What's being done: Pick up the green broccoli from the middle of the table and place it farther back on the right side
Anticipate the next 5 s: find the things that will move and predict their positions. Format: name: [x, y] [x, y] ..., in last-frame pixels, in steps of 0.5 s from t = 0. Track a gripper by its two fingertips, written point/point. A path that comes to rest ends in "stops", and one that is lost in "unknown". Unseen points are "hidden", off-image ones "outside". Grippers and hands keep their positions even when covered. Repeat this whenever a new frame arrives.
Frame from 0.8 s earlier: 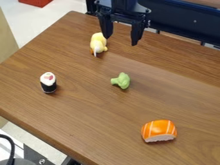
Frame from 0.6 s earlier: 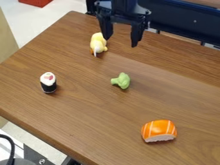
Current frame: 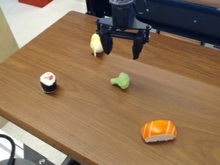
green broccoli: [121, 81] [121, 81] [121, 81] [120, 81] [120, 81] [120, 81] [120, 76] [118, 58] [129, 43] [148, 32] [168, 40]
black robot gripper: [108, 54]/[135, 59] [106, 67]/[133, 70] [105, 78]/[131, 82] [103, 84]/[130, 89] [105, 85]/[129, 89] [107, 84]/[129, 89] [107, 79]/[129, 84] [105, 63]/[128, 67] [115, 48]/[139, 51] [134, 37]/[158, 40] [155, 45]/[178, 48]

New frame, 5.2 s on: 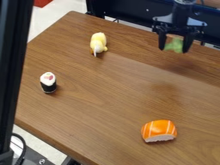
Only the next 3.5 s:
green broccoli: [175, 45] [178, 60] [174, 67] [173, 67] stops
black robot gripper: [162, 50]/[184, 53] [165, 64]/[187, 68] [162, 71]/[184, 74] [159, 66]/[184, 70] [156, 59]/[183, 62] [150, 51]/[178, 55] [128, 44]/[156, 49] [107, 37]/[133, 44]

